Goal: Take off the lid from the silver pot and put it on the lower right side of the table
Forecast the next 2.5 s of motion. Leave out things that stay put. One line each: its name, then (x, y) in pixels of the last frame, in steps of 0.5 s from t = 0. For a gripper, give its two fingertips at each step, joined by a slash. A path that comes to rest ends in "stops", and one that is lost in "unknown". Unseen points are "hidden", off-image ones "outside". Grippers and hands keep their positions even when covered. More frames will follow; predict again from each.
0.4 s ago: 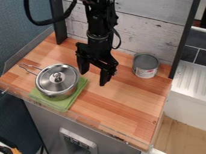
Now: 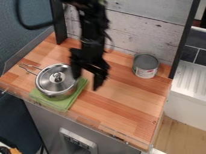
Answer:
silver pot lid: (57, 79) (58, 79) (58, 79) (58, 78) (61, 73) (94, 85)
black robot gripper: (76, 78)/(96, 90) (65, 79)/(81, 86) (55, 79)/(67, 83) (54, 79)/(62, 81) (58, 74)/(66, 76) (91, 86)/(99, 88)

